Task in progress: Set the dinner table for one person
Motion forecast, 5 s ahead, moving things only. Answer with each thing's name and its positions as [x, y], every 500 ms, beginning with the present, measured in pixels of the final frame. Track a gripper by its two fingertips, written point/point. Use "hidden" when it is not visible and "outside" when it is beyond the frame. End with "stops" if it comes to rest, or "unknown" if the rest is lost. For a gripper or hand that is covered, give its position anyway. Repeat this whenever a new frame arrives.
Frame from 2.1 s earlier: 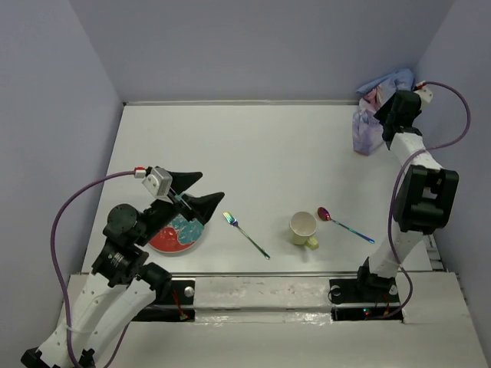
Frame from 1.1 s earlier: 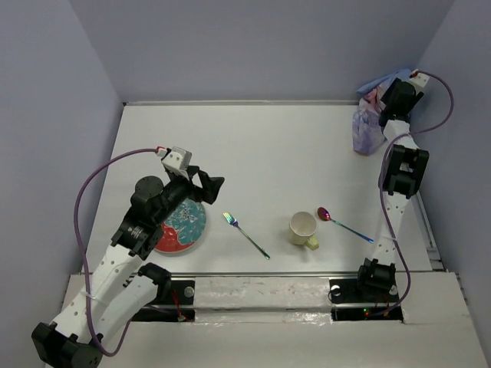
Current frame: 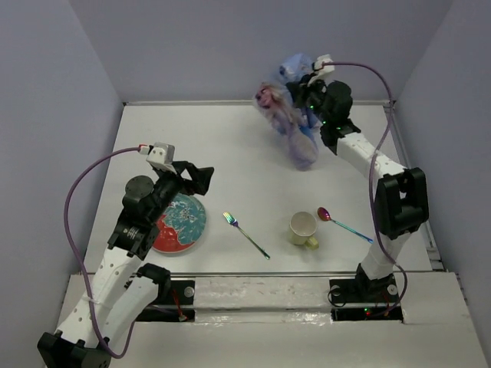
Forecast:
blue printed cloth placemat: [291, 111] [197, 165] [193, 164] [202, 160] [249, 143] [269, 142] [270, 142] stops
robot's left gripper: [188, 162]/[212, 168] [183, 161]/[201, 157] [180, 171]/[195, 163] [188, 166]/[199, 159] [201, 154]/[212, 148] [208, 178]/[218, 174] [199, 175]/[208, 171] [198, 181]/[208, 177] [201, 177]/[201, 177] [204, 171]/[204, 171] [205, 160]/[205, 160]
robot's right gripper: [291, 83]/[291, 83] [260, 154]/[279, 145] [259, 170]/[277, 165] [257, 170]/[257, 170] [319, 137]/[319, 137] [315, 145]/[332, 151] [320, 156]/[336, 161] [329, 169]/[347, 177] [339, 171]/[353, 182] [340, 171]/[344, 174] [346, 163]/[346, 163]

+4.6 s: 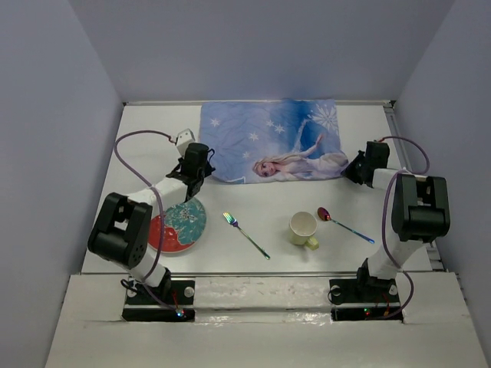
blue printed cloth placemat: [270, 142] [274, 142] [276, 150] [270, 130] [264, 125] [259, 141] [261, 150] [263, 155] stops
robot's left gripper: [205, 164]/[205, 164] [204, 155]/[204, 155] [183, 97]/[183, 97] [176, 71]/[176, 71] [172, 83]/[172, 83] [189, 166]/[189, 166] [187, 185]/[187, 185] [183, 190]/[183, 190] [178, 192]/[185, 185] [173, 171]/[184, 162] [154, 139]/[176, 140]
robot's right gripper: [342, 172]/[342, 172] [350, 151]/[350, 151] [380, 99]/[380, 99] [358, 86]/[358, 86] [361, 81]/[361, 81] [332, 163]/[332, 163] [332, 186]/[332, 186] [342, 188]/[342, 188] [341, 187]/[345, 190] [330, 166]/[344, 171] [233, 187]/[246, 184]

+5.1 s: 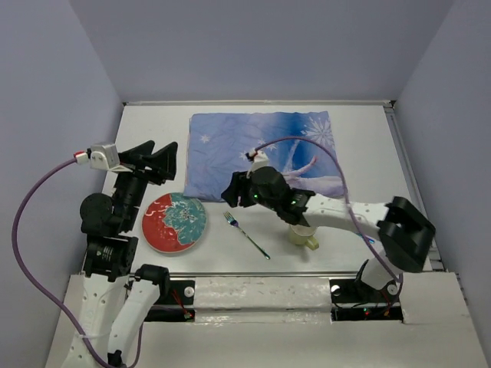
red and teal plate: [174, 222] [174, 222] [169, 226] [191, 185] [238, 155] [261, 148] [261, 157] stops
yellow-green mug: [303, 229] [303, 229] [303, 229] [303, 229] [303, 229] [303, 229] [303, 229] [303, 229] [303, 229] [301, 228] [299, 171]
robot's left gripper: [153, 140]/[175, 141] [156, 156]/[178, 155] [144, 160]/[168, 158] [120, 168]/[149, 160] [139, 163]/[167, 159] [144, 162]/[172, 159] [147, 162]/[175, 159] [149, 162]/[177, 160] stops
robot's right gripper: [222, 193]/[235, 190] [196, 210]/[207, 209] [192, 217]/[192, 217] [207, 187]/[207, 187] [275, 131]/[275, 131] [283, 148]/[283, 148] [278, 150]/[289, 158] [296, 156]/[313, 160] [309, 209]/[322, 212] [310, 221]/[315, 222] [314, 189]/[314, 189]

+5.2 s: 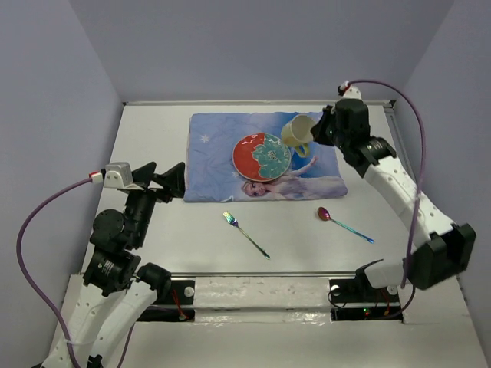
yellow-green mug: [298, 133] [319, 111] [322, 118] stops
iridescent fork: [245, 235] [245, 235] [245, 235] [245, 235] [245, 235] [245, 235] [244, 237] [238, 237] [223, 188] [218, 157] [220, 162]
robot's right gripper: [315, 128]/[315, 128] [332, 110]/[332, 110] [334, 117]/[334, 117] [328, 110]/[339, 114] [307, 109]/[320, 112] [236, 223]/[246, 217] [243, 241]/[250, 236] [241, 239]/[241, 239] [219, 191]/[219, 191] [222, 149]/[222, 149] [223, 162]/[223, 162]

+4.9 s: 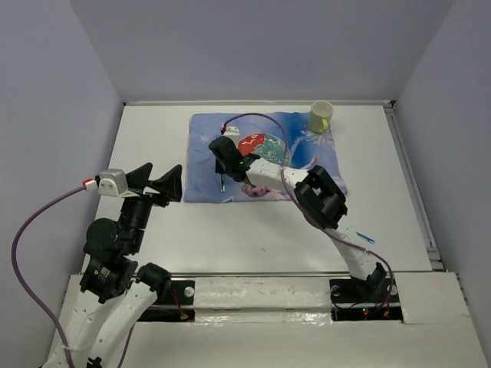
iridescent spoon: [344, 225] [344, 225] [344, 225] [344, 225] [344, 225] [344, 225] [343, 222] [337, 223] [307, 228] [306, 228] [293, 236]
robot's left gripper: [151, 162]/[179, 164] [152, 162]/[180, 165] [153, 162]/[181, 165] [153, 163]/[181, 165] [153, 168]/[179, 175] [148, 172]/[173, 181] stops
robot's right gripper: [222, 162]/[222, 162] [224, 155]/[224, 155] [221, 157]/[224, 157] [221, 147]/[233, 148] [307, 211]/[325, 214] [328, 222]/[344, 225] [325, 216]/[338, 217] [319, 217]/[332, 217] [295, 217]/[302, 218] [299, 225]/[308, 225] [292, 231]/[292, 231]

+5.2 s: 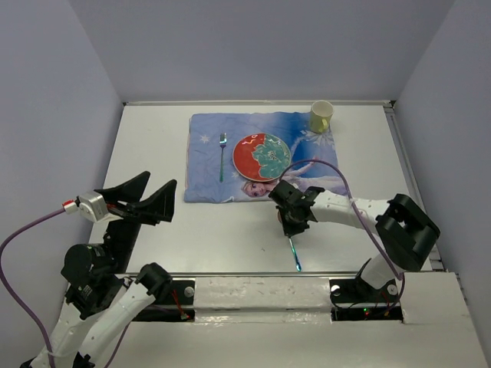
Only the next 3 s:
iridescent spoon: [289, 238] [292, 166] [303, 154] stops
robot's left gripper: [148, 171]/[174, 178] [149, 170]/[175, 177] [156, 167]/[183, 172] [158, 166]/[185, 170] [158, 164]/[186, 168] [163, 163]/[190, 165] [174, 158]/[201, 161]
robot's right gripper: [290, 233]/[290, 233] [295, 156]/[295, 156] [305, 148]/[305, 148] [305, 153]/[305, 153] [300, 150]/[312, 151] [298, 156]/[320, 153] [320, 187]/[339, 178]

